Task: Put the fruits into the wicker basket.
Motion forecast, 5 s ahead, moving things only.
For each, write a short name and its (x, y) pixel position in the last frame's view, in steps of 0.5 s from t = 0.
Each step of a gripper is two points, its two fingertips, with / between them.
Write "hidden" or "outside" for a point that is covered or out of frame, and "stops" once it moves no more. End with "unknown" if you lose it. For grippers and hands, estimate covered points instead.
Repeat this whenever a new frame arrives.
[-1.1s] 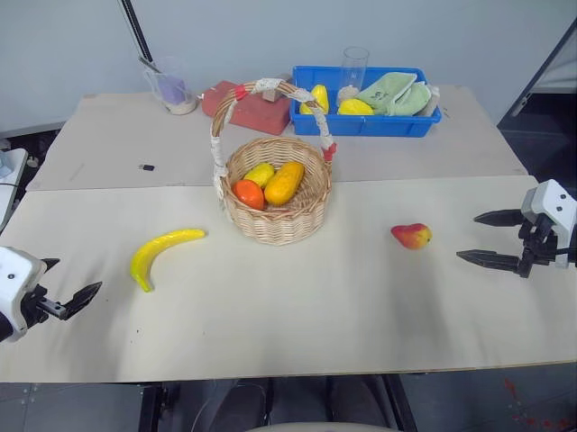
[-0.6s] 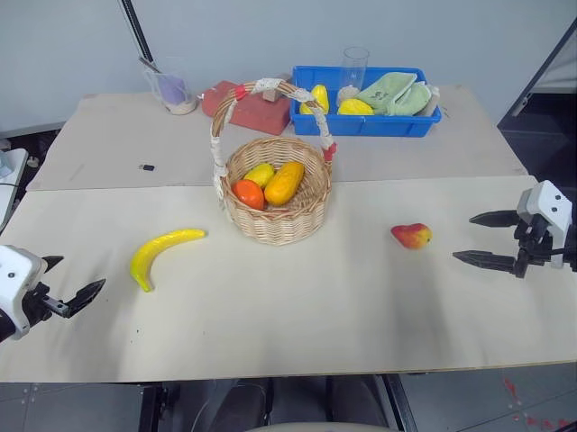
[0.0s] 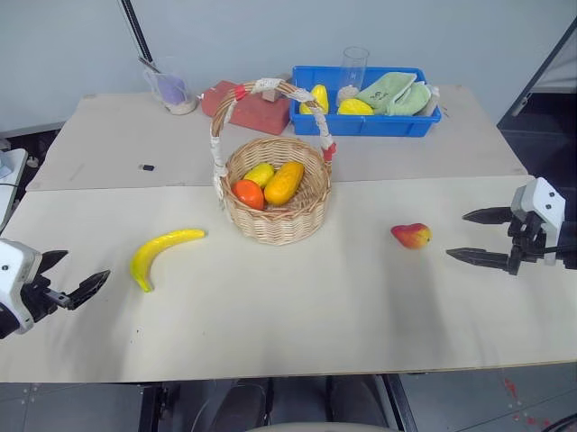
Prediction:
yellow banana: (159, 250) (160, 251) (161, 253) (199, 212) (253, 182) (280, 193) (282, 203) (280, 203) (279, 203) stops
red-yellow pear: (412, 236) (412, 236) (412, 236) (412, 236) (412, 236) (412, 236) (413, 237) (397, 233) (335, 202) (297, 186) (304, 197)
left gripper: (69, 251)/(111, 270) (105, 254)/(134, 265) (142, 259)/(155, 263) (176, 214)/(192, 220) (227, 165)/(247, 176) (258, 172)/(279, 199) (269, 211)/(285, 260) (260, 219)/(275, 271) (223, 214)/(247, 257) (210, 209)/(238, 247) (211, 208)/(240, 247)
right gripper: (462, 218)/(445, 251) (402, 203)/(396, 247) (343, 193)/(348, 248) (357, 186)/(357, 241) (375, 169)/(367, 223) (399, 183)/(384, 227) (420, 218)/(402, 249) (396, 223)/(381, 249) (337, 191)/(324, 215) (295, 159)/(274, 190) (327, 166)/(304, 201)

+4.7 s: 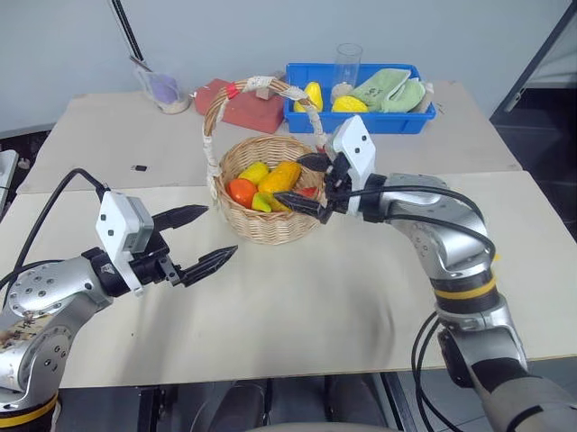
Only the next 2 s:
yellow banana: (275, 203) (275, 203) (294, 193) (313, 183) (343, 171)
red-yellow pear: (304, 197) (304, 197) (325, 191) (346, 185) (377, 178)
wicker basket: (275, 180) (275, 180) (299, 171) (323, 163) (358, 153)
round orange fruit: (248, 194) (248, 194) (270, 182) (292, 170) (325, 156)
yellow-green fruit: (259, 176) (259, 176) (284, 167) (310, 158) (346, 149)
orange-yellow papaya: (284, 184) (284, 184) (308, 176) (332, 169) (366, 161)
left gripper: (209, 208)/(238, 246) (213, 208)/(241, 247) (215, 200)/(244, 240) (218, 191)/(247, 232) (219, 184)/(248, 224)
right gripper: (296, 160)/(272, 194) (347, 170)/(325, 206) (361, 156)/(348, 181) (375, 142)/(371, 156) (402, 131)/(404, 136)

